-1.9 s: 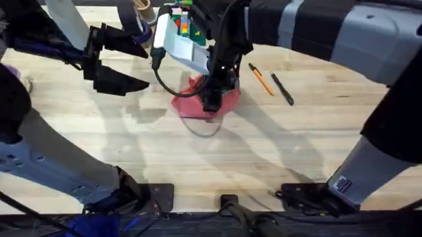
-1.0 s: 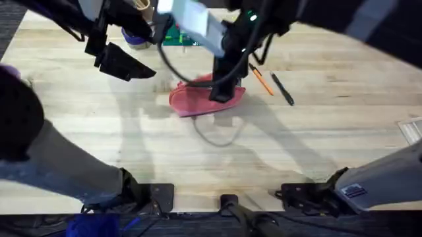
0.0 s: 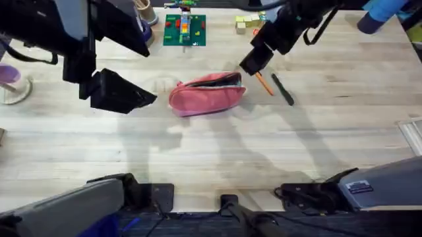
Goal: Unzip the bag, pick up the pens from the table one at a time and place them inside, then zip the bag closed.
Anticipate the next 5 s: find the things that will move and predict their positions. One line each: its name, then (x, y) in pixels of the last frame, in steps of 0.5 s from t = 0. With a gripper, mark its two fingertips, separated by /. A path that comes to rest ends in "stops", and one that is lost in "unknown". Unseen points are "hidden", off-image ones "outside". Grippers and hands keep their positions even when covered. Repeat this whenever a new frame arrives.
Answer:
orange pen: (261, 79) (261, 79) (261, 79) (261, 79) (261, 79) (260, 79) (255, 81) (252, 72) (249, 46) (238, 53) hidden
black pen: (282, 89) (282, 89) (282, 89) (282, 89) (282, 89) (279, 89) (275, 90) stops
robot's right gripper: (245, 65)/(265, 41) (249, 65)/(272, 46) (250, 62)/(275, 51) (249, 70)/(273, 60) (245, 75)/(269, 66) (244, 83)/(266, 75) (249, 80)/(254, 78) (260, 72)/(260, 72) (254, 30)/(254, 30) (238, 58)/(238, 58) (221, 76)/(221, 76)

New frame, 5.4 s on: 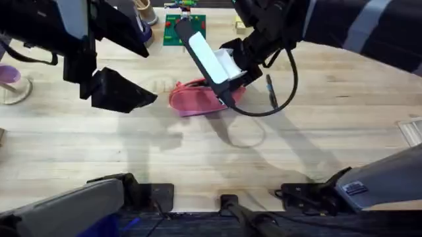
orange pen: hidden hidden (212, 90) (216, 89) (220, 88) stops
black pen: (272, 91) (272, 91) (272, 91) (272, 91) (272, 91) (272, 91) (272, 91) (272, 91) (273, 83) (258, 55) (223, 58)
robot's right gripper: (217, 84)/(217, 84) (213, 88)/(213, 88) (217, 100)/(205, 73) (222, 82)/(222, 48) (264, 57)/(292, 42) (261, 65)/(290, 61) (261, 83)/(288, 81) (258, 89)/(284, 86) (275, 84)/(275, 84) (259, 40)/(259, 40) (220, 56)/(220, 56)

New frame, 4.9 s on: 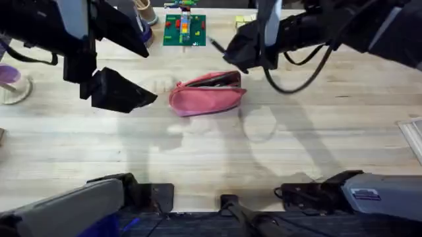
black pen: (226, 53) (210, 76) (204, 85) (207, 85) hidden hidden hidden hidden hidden hidden hidden
robot's left gripper: (149, 55)/(156, 93) (149, 55)/(156, 93) (149, 55)/(156, 93) (149, 55)/(156, 93) (149, 55)/(156, 93) (135, 58)/(143, 95) (110, 63)/(118, 101) (130, 63)/(138, 100) (137, 74)/(140, 108) (140, 80)/(139, 110) (140, 80)/(140, 107)
robot's right gripper: (225, 53)/(225, 53) (204, 79)/(204, 79) (210, 91)/(210, 91) (213, 86)/(213, 86) (217, 102)/(209, 73) (214, 95)/(213, 63) (210, 81)/(218, 48) (208, 78)/(219, 48) (198, 53)/(220, 28) (197, 62)/(224, 41) (199, 72)/(227, 55)

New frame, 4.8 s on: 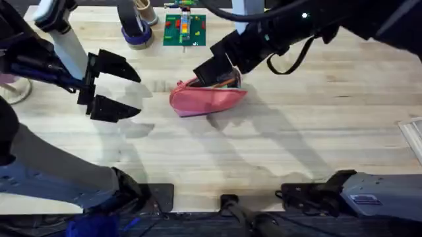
robot's right gripper: (202, 74)/(229, 56) (194, 69)/(222, 53) (166, 65)/(195, 49) (163, 74)/(189, 60) (168, 89)/(190, 78) (176, 88)/(177, 87) (175, 82)/(175, 82) (173, 71)/(173, 71) (167, 80)/(192, 62) (172, 87)/(188, 57) (173, 91)/(187, 61)

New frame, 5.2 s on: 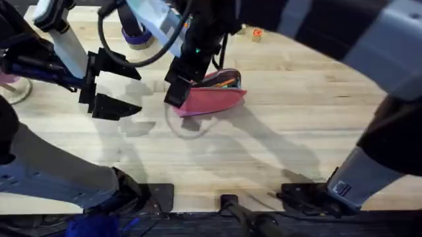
robot's left gripper: (141, 78)/(141, 105) (141, 78)/(141, 105) (141, 78)/(141, 105) (141, 78)/(141, 105) (144, 80)/(144, 107) (160, 75)/(159, 102) (171, 69)/(173, 93) (177, 76)/(177, 96) (179, 80)/(179, 99) (183, 81)/(182, 100) (183, 90)/(183, 90)
robot's right gripper: (174, 98)/(187, 70) (173, 100)/(185, 74) (175, 92)/(182, 79) (178, 85)/(178, 85) (177, 84)/(177, 84) (178, 80)/(178, 80) (178, 79)/(178, 79) stops

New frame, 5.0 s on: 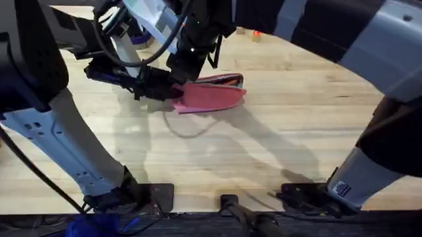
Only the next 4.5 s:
robot's right gripper: (178, 76)/(178, 76) (206, 72)/(206, 72) (253, 55)/(253, 54) (243, 57)/(243, 57) (222, 78)/(245, 59) (255, 99)/(280, 75) (249, 72)/(287, 64) (219, 77)/(257, 68) (207, 93)/(241, 85) (196, 93)/(227, 86)

